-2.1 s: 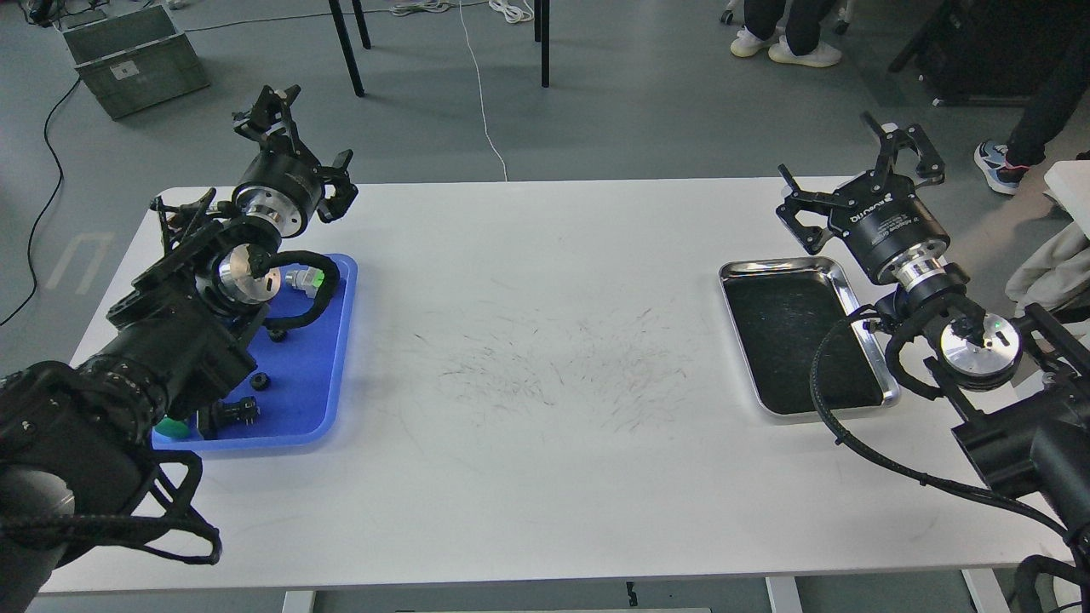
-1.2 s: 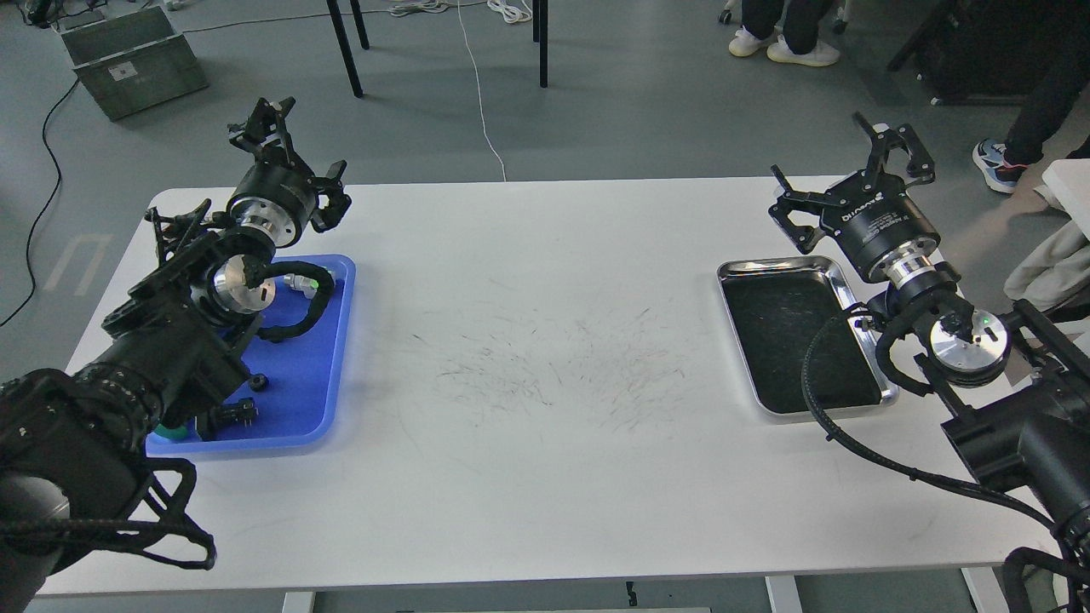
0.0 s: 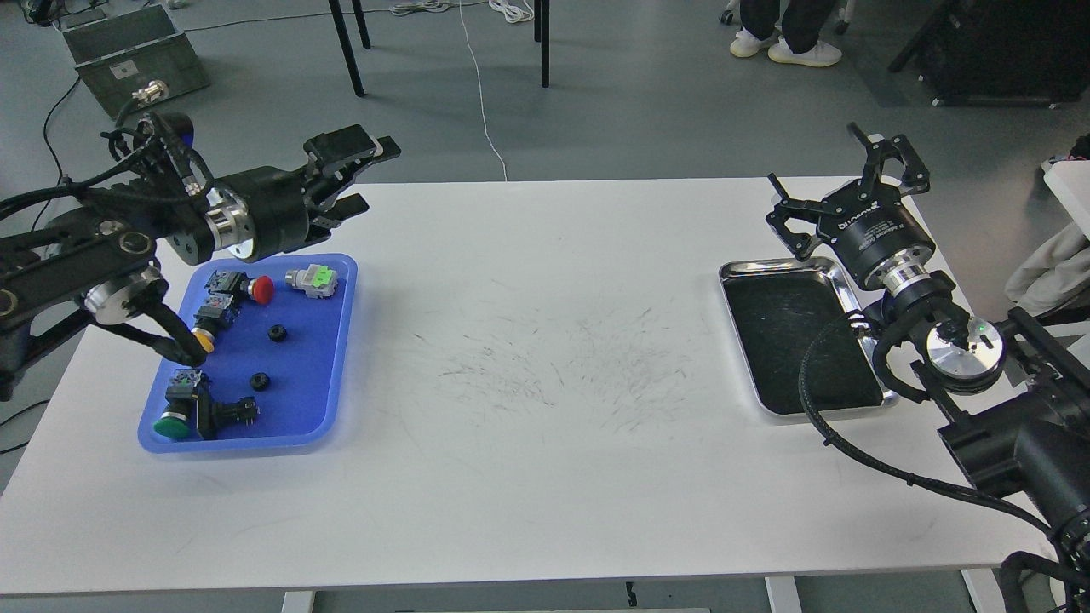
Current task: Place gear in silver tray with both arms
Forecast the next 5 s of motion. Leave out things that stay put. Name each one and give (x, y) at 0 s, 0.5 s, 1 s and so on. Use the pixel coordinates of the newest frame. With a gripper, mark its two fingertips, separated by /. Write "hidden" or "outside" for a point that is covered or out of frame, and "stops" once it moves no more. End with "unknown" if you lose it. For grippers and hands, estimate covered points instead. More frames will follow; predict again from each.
robot's left gripper: (389, 149)/(361, 201) (270, 253)/(202, 253) (309, 294)/(246, 281) (313, 328)/(258, 319) (300, 329)/(259, 322) (294, 337)/(262, 332) (287, 336)/(282, 335) (300, 272)/(296, 272) (537, 230)/(534, 229) (609, 284)/(605, 283) (636, 351)/(631, 349)
robot's right gripper: (856, 129)/(782, 175) (879, 124)/(804, 173) (886, 148)/(812, 194) (891, 159)/(817, 204) (894, 166)/(821, 211) (894, 168)/(821, 213) (895, 173)/(823, 217) (897, 173)/(825, 217) (902, 176)/(830, 220) (923, 177)/(848, 222) (928, 157)/(849, 203)

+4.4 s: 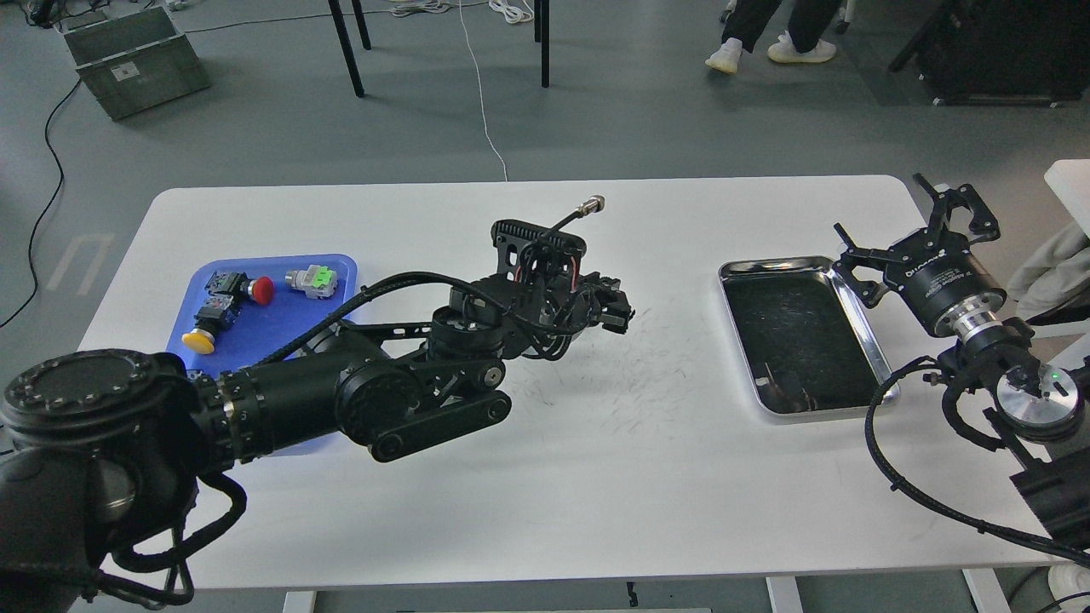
robot's left gripper: (617, 283)/(613, 282) (634, 345)/(628, 343) (642, 369)/(626, 362) (655, 391)/(614, 374) (672, 342)/(609, 327) (609, 106)/(558, 151) (312, 40)/(330, 115) (213, 109)/(262, 173) (200, 113)/(243, 179) (197, 117)/(240, 182) (194, 123)/(236, 188)
robot's right gripper: (919, 181)/(845, 225) (928, 158)/(850, 204) (921, 157)/(843, 204) (918, 160)/(840, 206) (922, 160)/(845, 206) (921, 160)/(843, 206) (896, 91)/(816, 146) (624, 109)/(639, 185) (578, 354)/(639, 337) (577, 404)/(634, 373) (588, 413)/(638, 384)

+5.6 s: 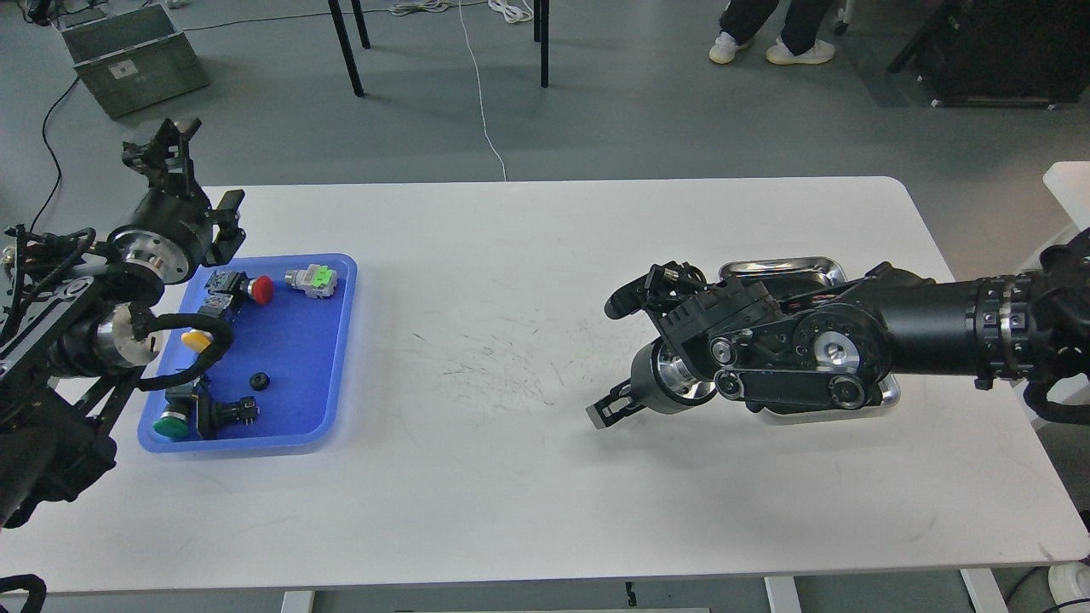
small black gear: hidden (616, 397) (624, 351) (660, 268) (710, 292) (761, 316) stops
robot's left gripper: (196, 123)/(239, 187) (196, 123)/(239, 187) (193, 124)/(236, 188) (195, 123)/(238, 187) (212, 128)/(252, 192) (212, 127)/(252, 191) (213, 129)/(252, 192) (207, 126)/(247, 190) (135, 75)/(178, 147) (255, 231)/(208, 260) (283, 350)/(222, 333)
robot's right gripper: (601, 412)/(632, 394) (621, 408)/(625, 405) (625, 397)/(626, 397) (711, 262)/(712, 262) (809, 297)/(811, 296) (781, 309)/(788, 307) (769, 276)/(830, 263) (750, 143)/(797, 176) (802, 53)/(759, 130) (874, 123)/(800, 173) (857, 157)/(786, 202)

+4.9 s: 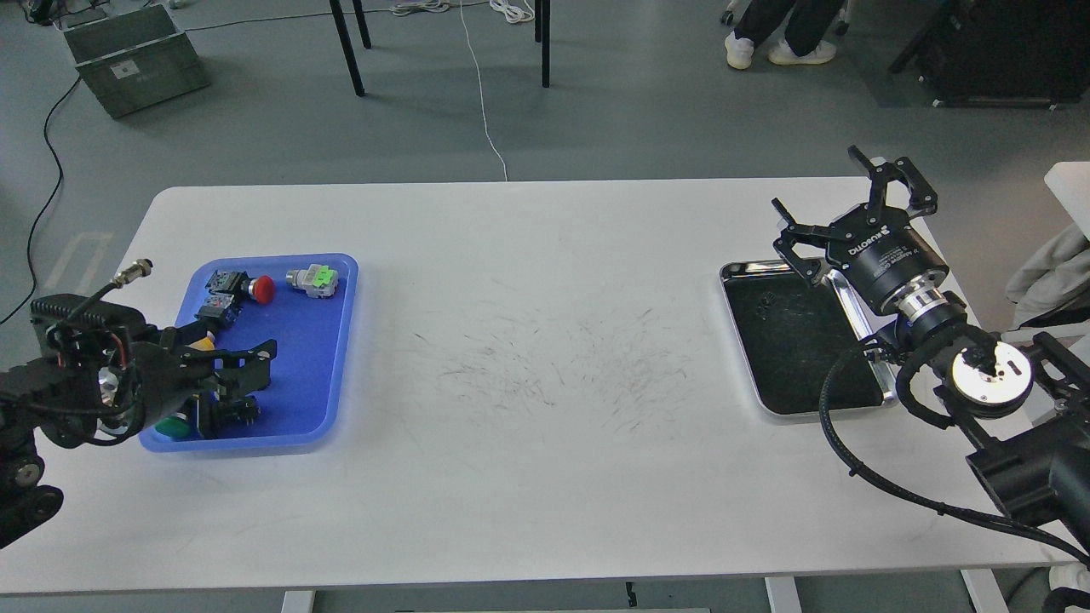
small black gear: hidden (259, 381) (259, 381) hidden hidden hidden hidden hidden hidden hidden (611, 392)
robot's left gripper: (275, 342)/(213, 325) (297, 370)/(241, 355) (281, 379)/(246, 370) (271, 385)/(259, 382) (281, 346)/(274, 344) (430, 198)/(423, 196) (616, 304)/(609, 302) (575, 328)/(568, 326) (622, 360)/(614, 356) (630, 377)/(608, 367) (664, 363)/(604, 350)
robot's right gripper: (855, 153)/(784, 199) (855, 171)/(784, 214) (855, 178)/(785, 220) (856, 186)/(786, 227) (856, 182)/(786, 224) (877, 174)/(805, 217) (898, 171)/(825, 215) (899, 172)/(826, 216) (900, 173)/(827, 217) (900, 175)/(827, 219) (890, 162)/(818, 207)

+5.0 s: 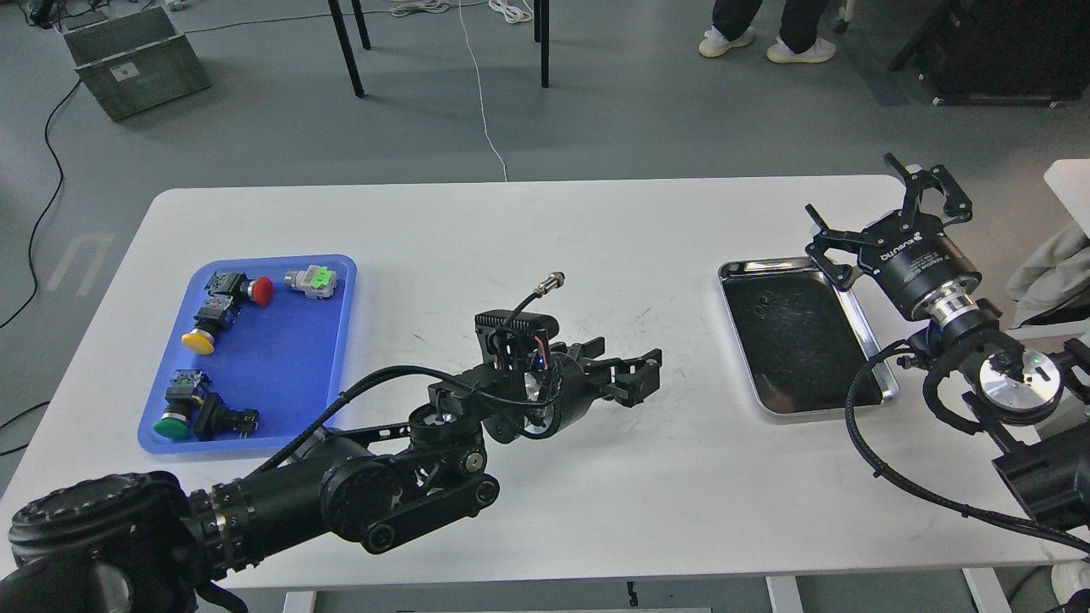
small black gear: (611, 392) (611, 392) (611, 392) (611, 392) (611, 392) hidden hidden hidden (749, 267) (776, 328) (785, 357)
robot's left gripper: (664, 360)/(604, 347) (531, 107)/(488, 149) (231, 31)/(266, 108) (222, 87)/(270, 156) (212, 100)/(258, 167) (211, 100)/(258, 167) (210, 100)/(257, 166) (205, 98)/(252, 165) stops
robot's right gripper: (890, 161)/(817, 206) (813, 103)/(757, 171) (599, 155)/(628, 217) (572, 357)/(631, 337) (567, 395)/(622, 367) (587, 403)/(627, 379) (604, 397)/(627, 381) (625, 367)/(626, 367) (749, 240)/(750, 240) (788, 333)/(791, 332) (786, 361)/(807, 356)

